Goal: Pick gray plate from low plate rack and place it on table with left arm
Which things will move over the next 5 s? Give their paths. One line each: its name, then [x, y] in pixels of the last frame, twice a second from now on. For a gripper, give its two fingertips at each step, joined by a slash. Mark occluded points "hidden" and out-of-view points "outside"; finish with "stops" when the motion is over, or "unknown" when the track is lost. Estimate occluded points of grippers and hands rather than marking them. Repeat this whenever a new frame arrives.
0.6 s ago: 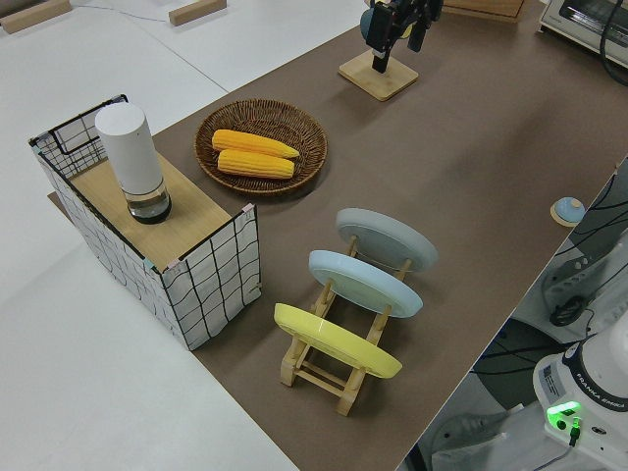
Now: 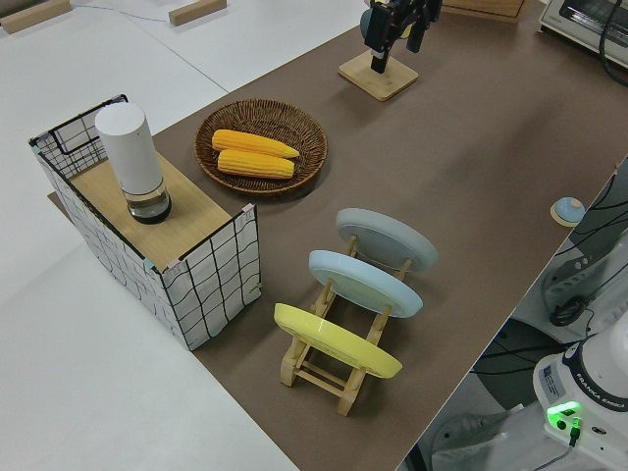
black robot gripper: [378, 72]/[413, 51] [392, 85]/[426, 63] [407, 98]/[440, 75] [419, 113]/[451, 88] [401, 145]/[431, 114] [383, 177]/[411, 140] [371, 202]/[399, 165] [360, 227]/[386, 191] [361, 238]/[385, 203] [364, 243]/[383, 214] [368, 237]/[377, 221]

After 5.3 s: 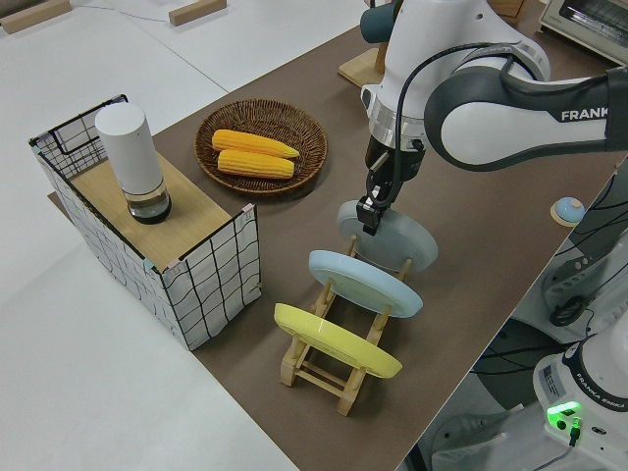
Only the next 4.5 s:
gray plate: [388, 236] [402, 203] [422, 172] [444, 142] [449, 144] [446, 161] [442, 179] [440, 187] [439, 192] [437, 197]
black robot gripper: [370, 234]/[374, 227] [383, 197]/[387, 190] [401, 167]/[405, 160] [422, 140]/[426, 134] [425, 144]/[430, 138] [420, 163]/[425, 157] [415, 181]/[421, 176] [405, 175]/[418, 164] [392, 160]/[415, 140] [379, 144]/[412, 117]

